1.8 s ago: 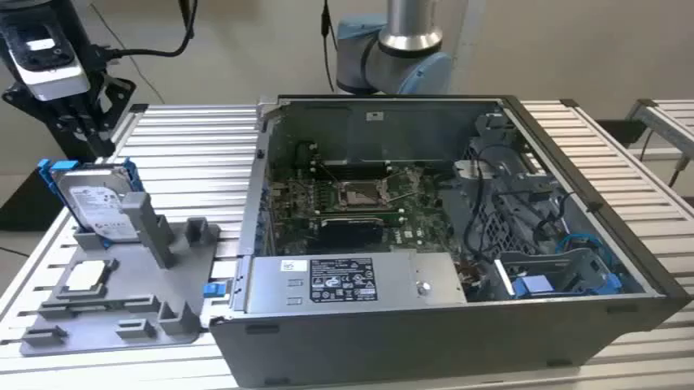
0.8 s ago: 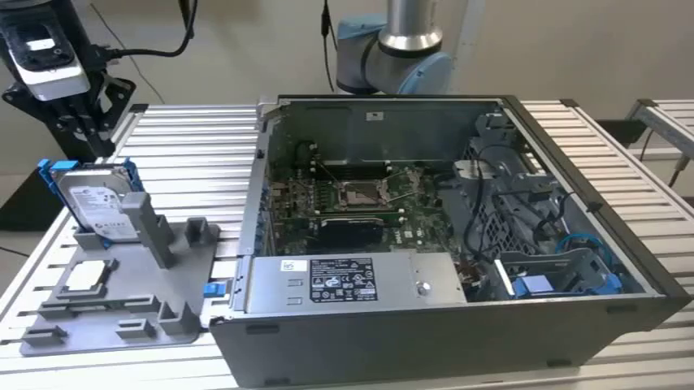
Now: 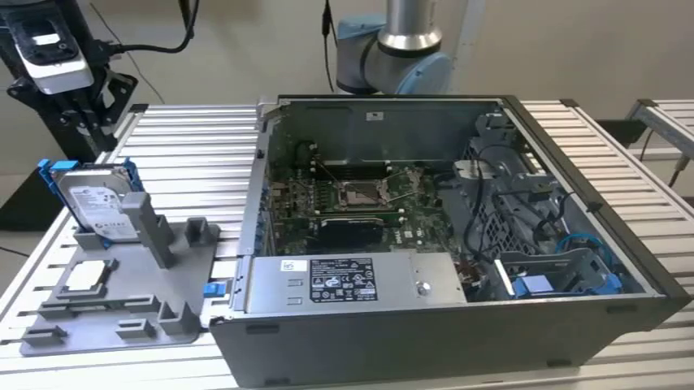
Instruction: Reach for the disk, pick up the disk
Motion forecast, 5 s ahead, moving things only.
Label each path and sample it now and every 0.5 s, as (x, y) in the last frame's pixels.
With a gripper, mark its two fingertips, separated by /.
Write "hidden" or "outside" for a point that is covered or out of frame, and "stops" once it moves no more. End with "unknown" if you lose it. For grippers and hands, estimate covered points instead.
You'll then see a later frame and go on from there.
gripper: (113, 152)/(113, 152) (105, 149)/(105, 149) (90, 150)/(90, 150) (75, 152)/(75, 152) (63, 154)/(63, 154) stops

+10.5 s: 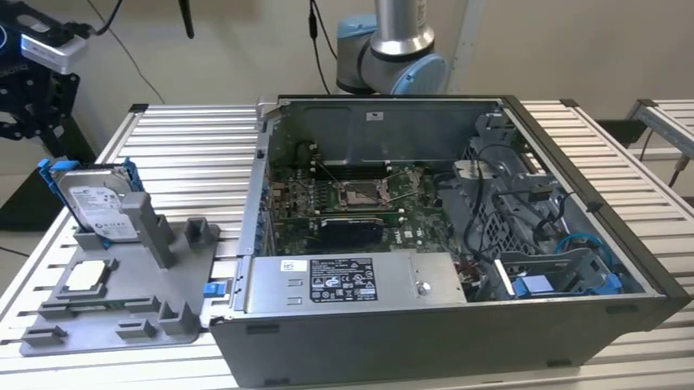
gripper: (62, 157)/(62, 157) (62, 157)/(62, 157) (63, 158)/(63, 158) (63, 158)/(63, 158) (63, 159)/(63, 159) (64, 160)/(64, 160) (66, 159)/(66, 159) (67, 159)/(67, 159) (67, 159)/(67, 159) (67, 159)/(67, 159) (75, 138)/(49, 169)

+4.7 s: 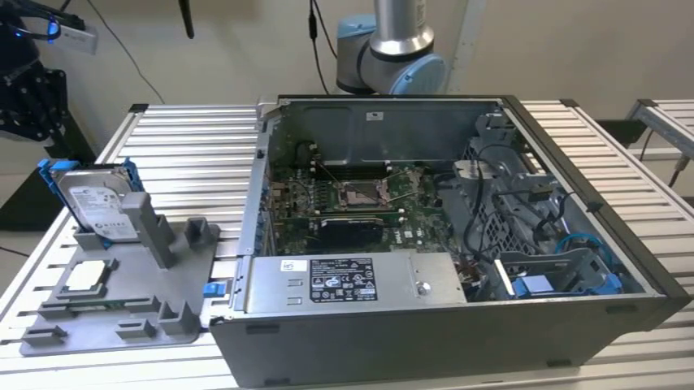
gripper: (67, 159)/(67, 159) (78, 132)/(43, 173) (78, 132)/(43, 173) (78, 132)/(43, 173) (78, 132)/(44, 173) (80, 137)/(48, 178) (82, 142)/(52, 183) (84, 147)/(55, 189) (86, 152)/(58, 193) (89, 157)/(62, 198) (92, 161)/(66, 203)

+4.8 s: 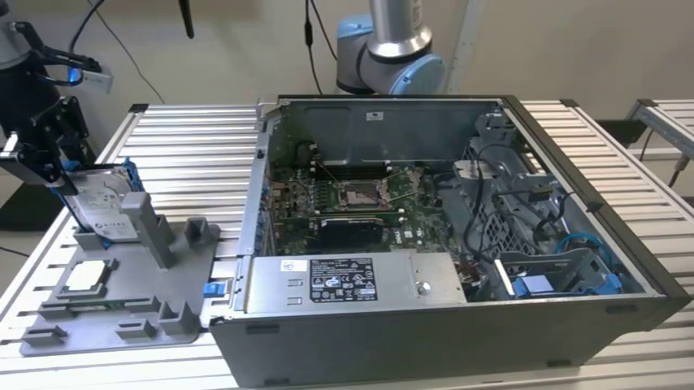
gripper: (91, 160)/(64, 201) (94, 164)/(68, 205) (97, 168)/(71, 210) (99, 172)/(75, 214) stops

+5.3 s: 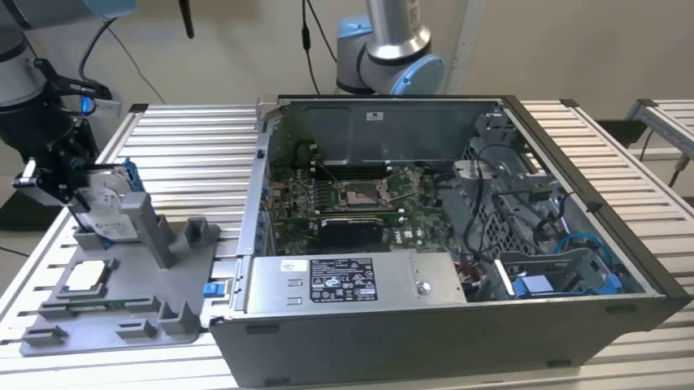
gripper: (102, 177)/(78, 219) (102, 177)/(79, 219) (102, 177)/(79, 219) (102, 177)/(79, 220) (102, 178)/(79, 220) (95, 203)/(95, 203) stops

